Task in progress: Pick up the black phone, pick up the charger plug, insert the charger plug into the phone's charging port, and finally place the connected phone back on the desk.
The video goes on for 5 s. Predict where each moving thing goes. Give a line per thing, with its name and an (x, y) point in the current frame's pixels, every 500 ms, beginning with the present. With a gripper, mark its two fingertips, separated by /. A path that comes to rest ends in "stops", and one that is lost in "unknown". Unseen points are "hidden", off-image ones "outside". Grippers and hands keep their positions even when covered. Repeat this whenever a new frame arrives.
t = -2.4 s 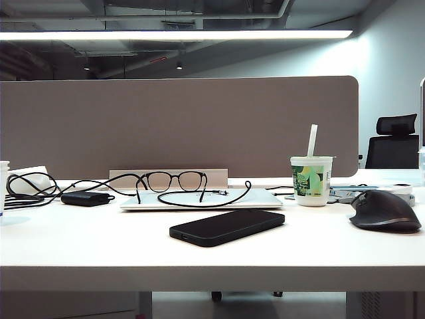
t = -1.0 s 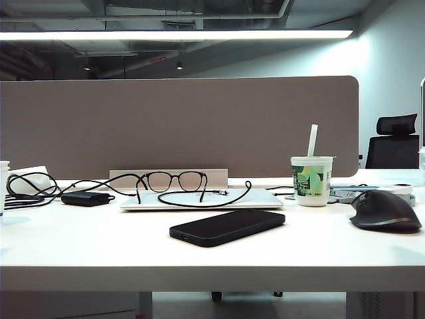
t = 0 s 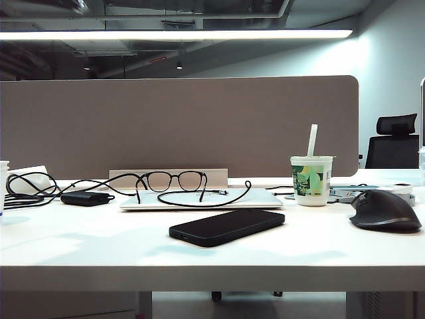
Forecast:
robot's left gripper: (81, 6)/(82, 6) (109, 61)/(110, 60) (134, 117)/(140, 111) (147, 170)/(178, 139) (163, 192)/(195, 161) (185, 184)/(218, 156) (189, 207)/(222, 178) (197, 213)/(229, 182) (200, 223)/(232, 191) (203, 222)/(237, 196) (206, 222)/(240, 198)
robot's right gripper: outside (330, 60)/(332, 61) (279, 114)/(281, 114) (270, 178)/(272, 179) (279, 188)/(281, 189) (280, 188)/(282, 188) (272, 195)/(274, 196) (267, 212)/(268, 213) (269, 233)/(271, 233) (264, 234)/(266, 234) (272, 233)/(274, 233)

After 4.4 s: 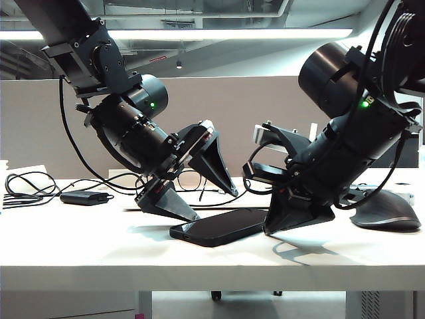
black phone: (227, 227) (227, 227) (225, 227) (220, 226) (216, 226) (214, 225) (216, 222) (218, 211) (212, 129) (209, 44) (205, 1)
robot's left gripper: (203, 223)/(237, 196) (204, 222)/(239, 198) (214, 227)/(245, 196) (219, 233)/(248, 193) (218, 234)/(249, 192) (225, 239)/(250, 206) (229, 237)/(239, 226) (236, 223)/(239, 220) (225, 142)/(226, 140) (228, 12)/(229, 10) outside
robot's right gripper: (264, 234)/(266, 235) (272, 233)/(274, 233) (264, 234)/(266, 235) (258, 234)/(260, 234) (251, 235)/(253, 236) (251, 235)/(253, 236) (251, 235)/(253, 236) (255, 233)/(257, 233) (277, 116)/(279, 117) outside outside

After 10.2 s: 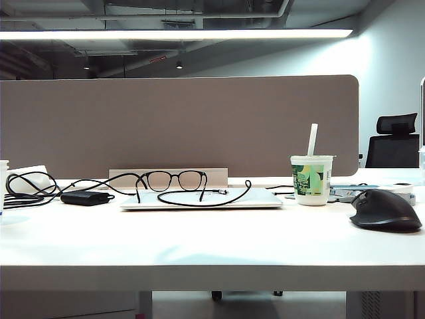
black phone: hidden hidden hidden hidden hidden hidden (251, 7) (241, 47) (242, 55) (246, 57) (247, 57)
robot's left gripper: outside outside outside outside outside outside outside (225, 35)/(226, 34) stops
robot's right gripper: outside outside outside outside outside outside outside outside (291, 13)/(295, 29) (275, 64)/(278, 76) (271, 72)/(273, 83)

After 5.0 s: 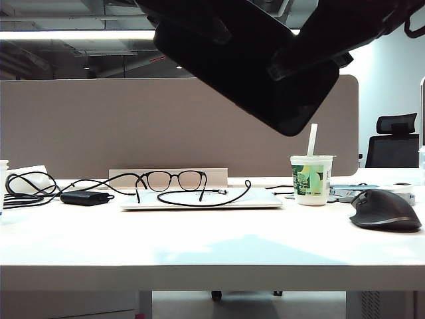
black phone: (247, 57) (248, 57) (255, 36) hidden hidden hidden hidden hidden hidden hidden hidden
robot's left gripper: (228, 35)/(228, 33) (229, 34)/(228, 33) (236, 29)/(241, 7) outside outside outside outside outside outside stops
robot's right gripper: (271, 73)/(273, 84) (261, 81)/(261, 82) (265, 60)/(266, 62) outside outside outside outside outside stops

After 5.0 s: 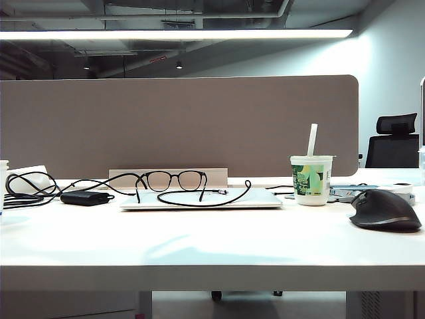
black phone: hidden hidden (179, 0) (148, 10) (144, 5) stops
black charger cable with plug: (216, 195) (216, 195) (216, 195) (216, 195) (216, 195) (216, 195) (216, 195) (217, 189) (218, 182) (223, 190) (256, 194)
robot's right gripper: outside outside outside (260, 47)/(275, 57) (250, 102)/(252, 103) (229, 142)/(246, 148) (232, 178)/(251, 183) (247, 190)/(248, 191) (228, 152)/(230, 153) (234, 150)/(235, 150) (258, 156)/(259, 155)

